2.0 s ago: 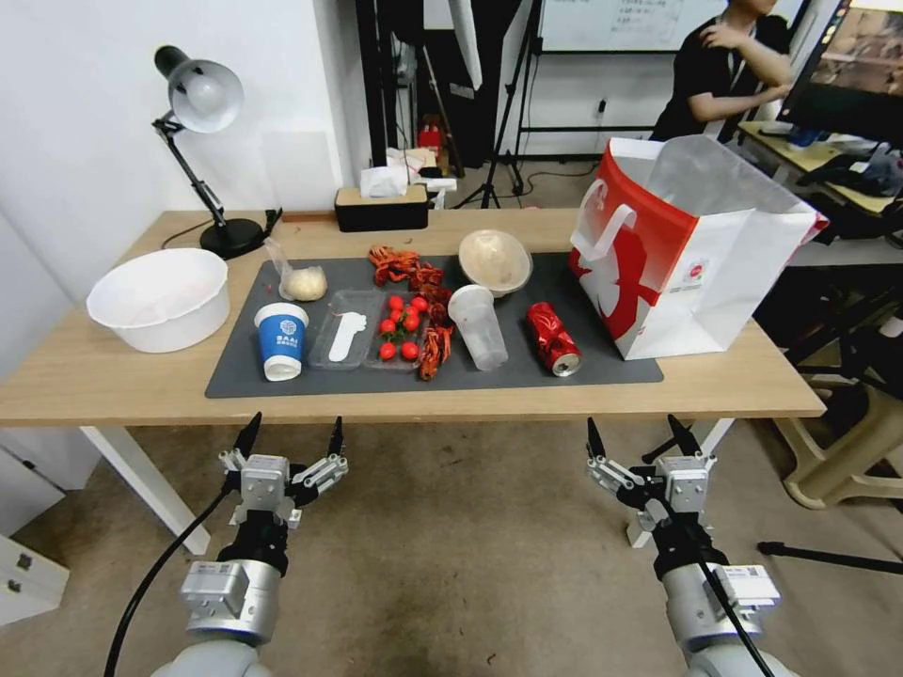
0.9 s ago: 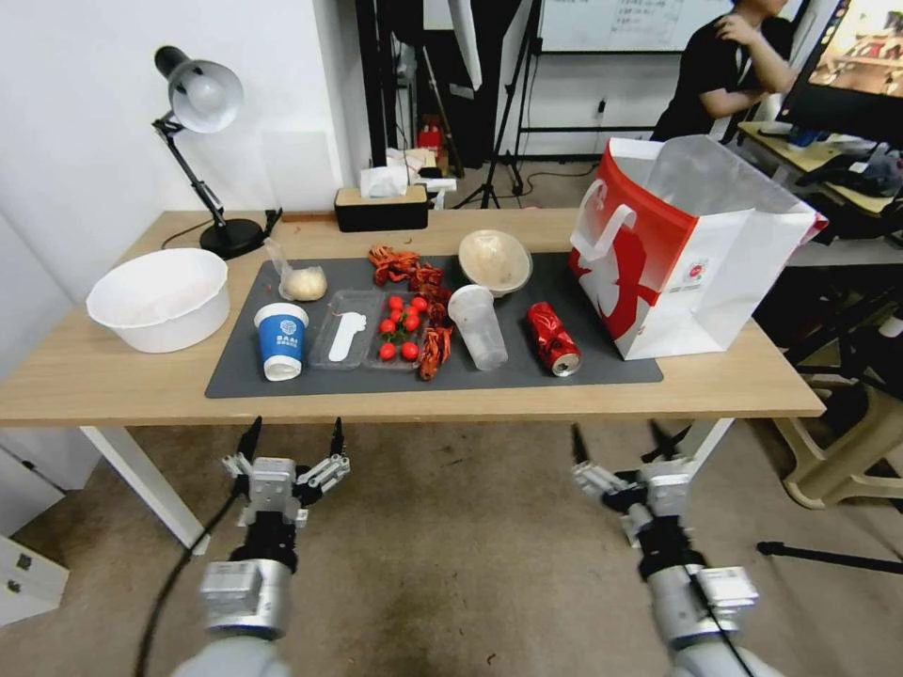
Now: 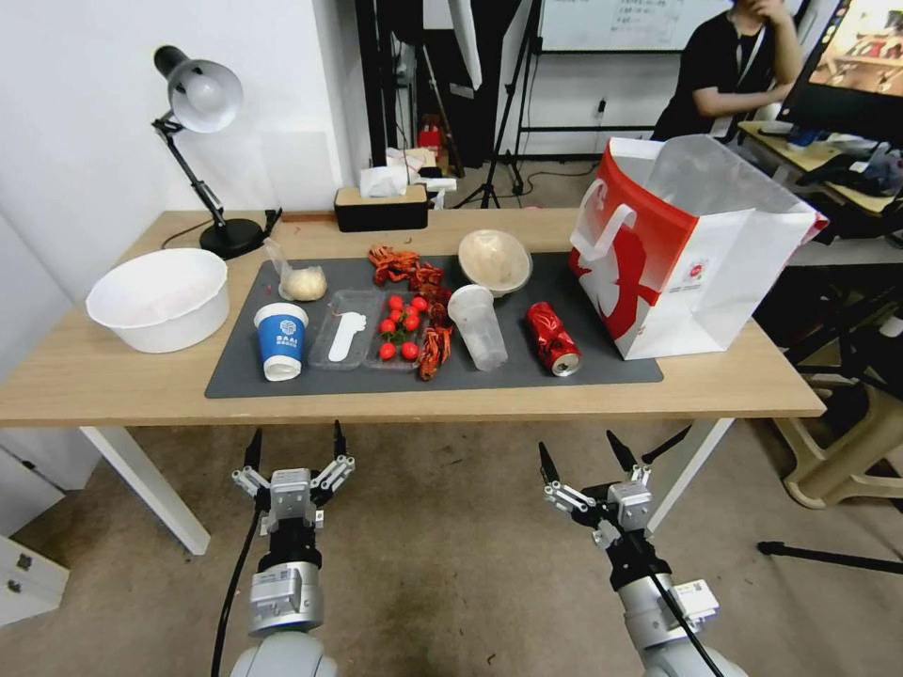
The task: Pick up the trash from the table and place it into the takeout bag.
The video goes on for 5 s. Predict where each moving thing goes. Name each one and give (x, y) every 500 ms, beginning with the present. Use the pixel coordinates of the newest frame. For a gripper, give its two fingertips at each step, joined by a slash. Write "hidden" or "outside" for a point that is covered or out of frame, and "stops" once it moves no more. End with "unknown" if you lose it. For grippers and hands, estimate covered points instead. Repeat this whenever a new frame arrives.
crushed red can: (553, 338) (553, 338) (553, 338) (553, 338) (554, 326) (555, 305) (557, 285) (630, 208) (727, 117) hidden hidden
robot's left gripper: (263, 431)/(338, 423) (256, 427)/(332, 421) (274, 420)/(346, 420) (252, 420)/(327, 418) (233, 420)/(310, 417) (229, 422)/(306, 418) (228, 422)/(305, 417) (215, 415)/(296, 409) (225, 419)/(304, 413) stops
robot's right gripper: (608, 431)/(542, 443) (618, 409)/(549, 422) (649, 342)/(581, 347) (616, 326)/(558, 331) (582, 328)/(527, 336) (574, 339)/(523, 347) (562, 328)/(532, 332) (634, 172)/(597, 175) (747, 151)/(701, 148) (760, 173)/(684, 167) (688, 161)/(618, 165)

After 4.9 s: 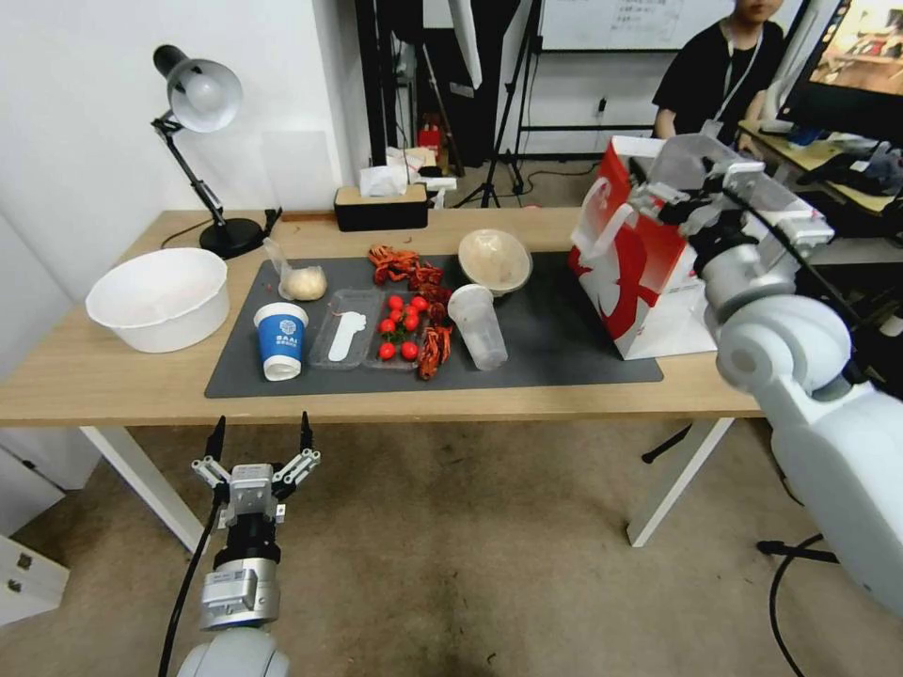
beige paper bowl: (495, 262) (495, 262) (495, 262) (495, 262) (495, 262) (495, 262) (495, 262) (494, 262) (492, 244) (502, 162) (650, 113)
robot's left gripper: (226, 417)/(305, 413) (229, 419)/(307, 415) (226, 419)/(304, 415) (232, 424)/(309, 421) (230, 424)/(308, 421) (219, 422)/(298, 419) (213, 423)/(293, 419) (213, 425)/(292, 421) (213, 425)/(293, 420) (212, 426)/(292, 419) (204, 429)/(285, 422)
robot's right gripper: (727, 158)/(654, 155) (642, 246)/(577, 267) (663, 396)/(596, 407) (653, 413)/(589, 421) (600, 355)/(550, 347) (562, 310)/(525, 283) (530, 287)/(503, 249) (505, 293)/(490, 270) (512, 278)/(511, 277) (527, 179)/(527, 179) (638, 107)/(638, 107)

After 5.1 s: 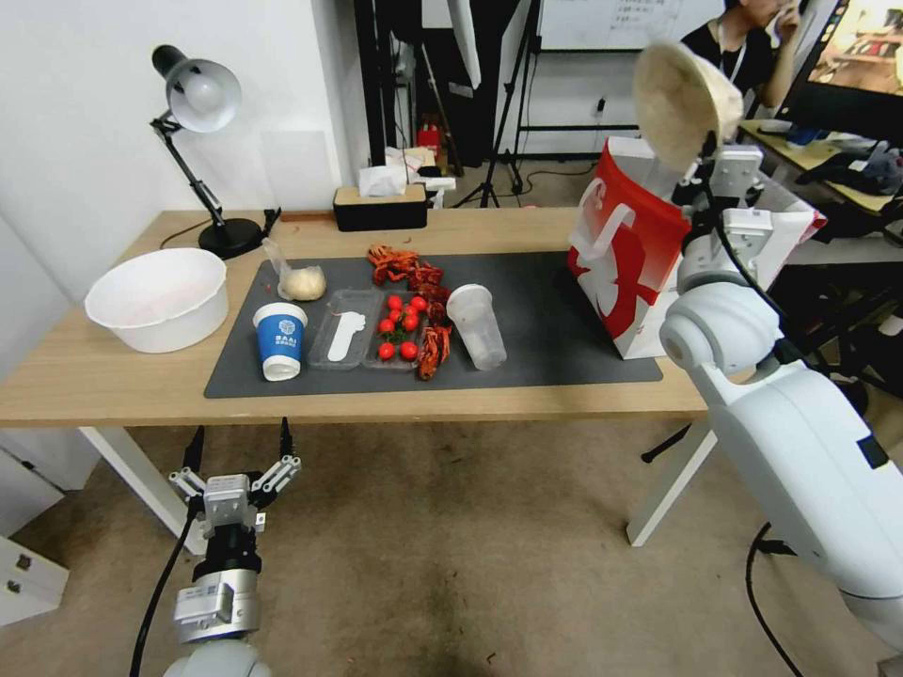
clear plastic cup: (477, 326) (480, 326) (480, 326) (478, 326) (478, 326) (478, 326) (478, 326) (478, 326) (480, 324) (519, 243) (663, 104)
robot's right gripper: (654, 104)/(654, 104) (752, 144)/(712, 144) (711, 140)/(632, 139) (643, 272)/(576, 287) (629, 317)/(567, 325) (569, 301)/(510, 304) (519, 317)/(465, 323) (514, 327)/(461, 335) (504, 330)/(466, 335) (525, 269)/(499, 272) (720, 99)/(681, 102)

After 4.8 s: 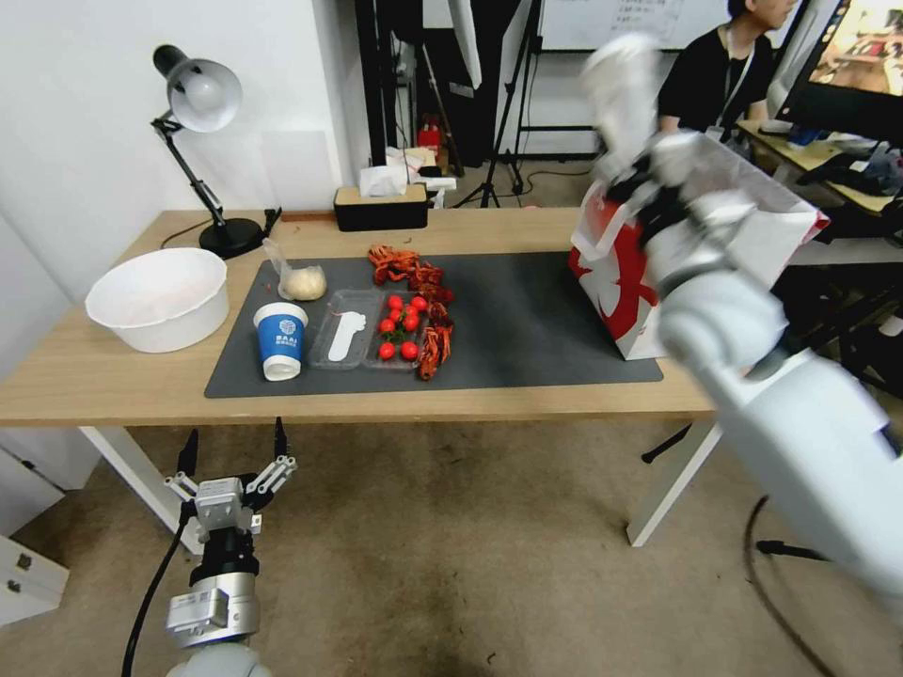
clear plastic cup: (624, 102) (721, 109) hidden hidden hidden hidden hidden hidden hidden hidden hidden
robot's left gripper: (198, 431)/(279, 419) (200, 427)/(280, 416) (201, 427)/(281, 415) (198, 427)/(279, 415) (191, 419)/(273, 410) (198, 416)/(279, 409) (208, 380)/(282, 373) (221, 335)/(285, 324) (251, 343)/(308, 332) (253, 352)/(307, 338) (259, 347)/(305, 334)
robot's right gripper: (651, 111)/(614, 116) (750, 126)/(690, 128) (740, 137)/(661, 135) (648, 178)/(579, 184) (659, 321)/(594, 331) (656, 394)/(593, 398) (638, 412)/(576, 412) (608, 399)/(546, 404) (622, 402)/(557, 407) (628, 403)/(563, 409) (629, 406)/(564, 412)

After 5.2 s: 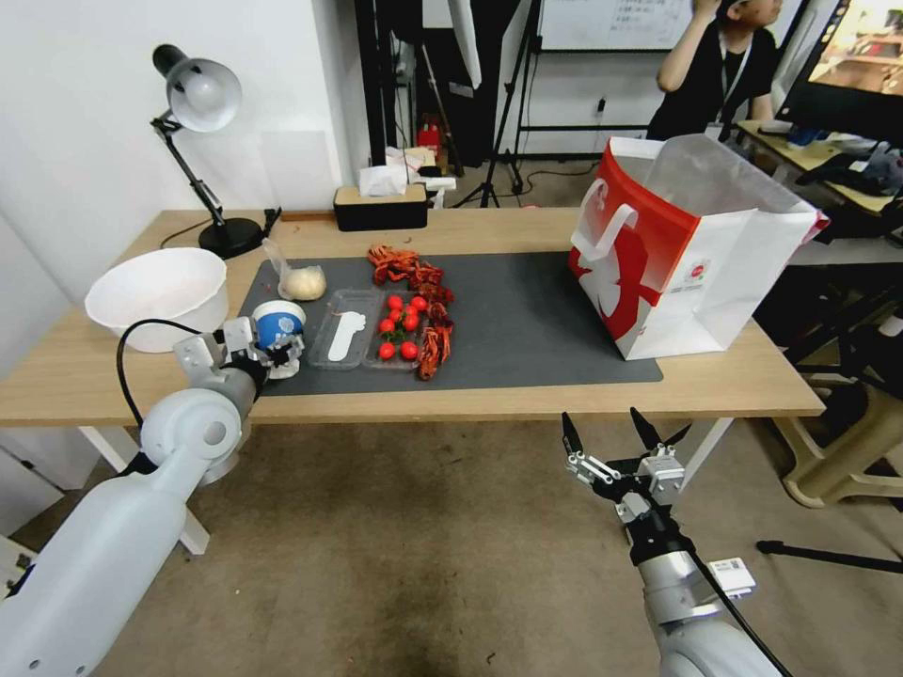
blue paper cup: (279, 337) (315, 216) (497, 134) (626, 129) (681, 130) (687, 127) (706, 139) hidden hidden hidden hidden
robot's left gripper: (270, 344)/(302, 334) (305, 228)/(313, 226) (515, 133)/(516, 133) (644, 127)/(646, 127) (690, 144)/(691, 144) (693, 126)/(694, 126) (708, 139)/(722, 143) (665, 141)/(719, 158) (638, 142)/(708, 163) (493, 189)/(551, 209) (373, 243)/(432, 258)
robot's right gripper: (632, 407)/(566, 412) (636, 412)/(569, 416) (651, 421)/(579, 423) (661, 437)/(586, 436) (667, 443)/(592, 441) (669, 446)/(594, 444) (671, 445)/(596, 443) (665, 445)/(591, 443) (663, 444)/(589, 442) (656, 441)/(583, 440) (646, 439)/(573, 441)

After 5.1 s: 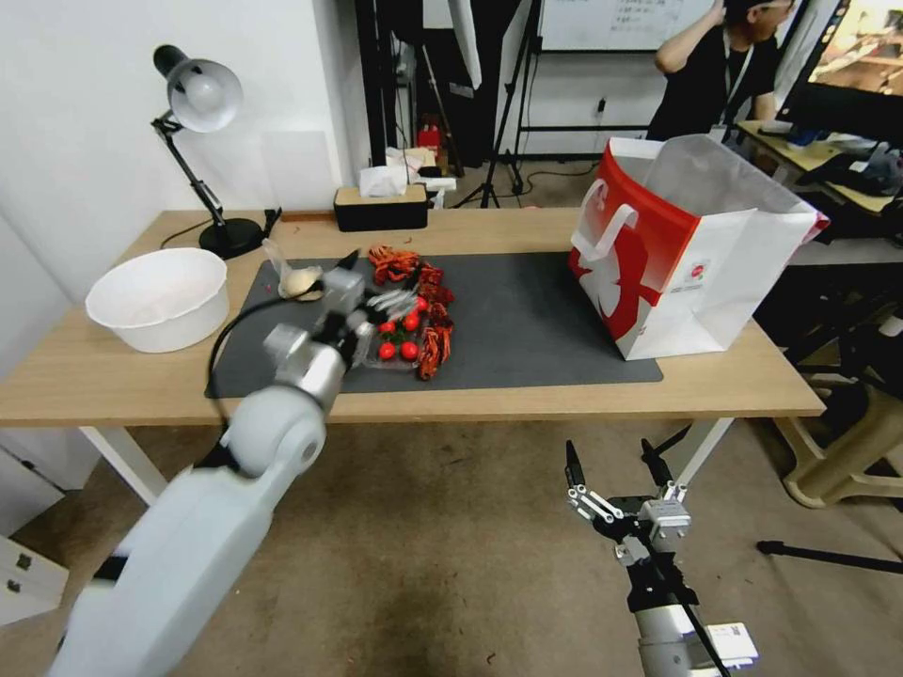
bun in plastic bag: (299, 279) (299, 279) (299, 279) (299, 279) (299, 279) (299, 279) (299, 279) (302, 273) (315, 244) (329, 215) (340, 192)
robot's left gripper: (350, 266)/(410, 279) (253, 348)/(320, 353) (208, 407)/(280, 404) (204, 406)/(276, 402) (216, 366)/(286, 362) (247, 294)/(312, 295) (285, 257)/(340, 261) (272, 261)/(325, 265) (279, 280)/(329, 278) (288, 279)/(316, 277) (326, 210)/(330, 210)
robot's right gripper: (643, 439)/(571, 441) (640, 439)/(567, 443) (635, 439)/(563, 443) (635, 435)/(563, 439) (634, 435)/(562, 439) (638, 435)/(565, 438) (642, 434)/(570, 438) (648, 421)/(580, 431) stops

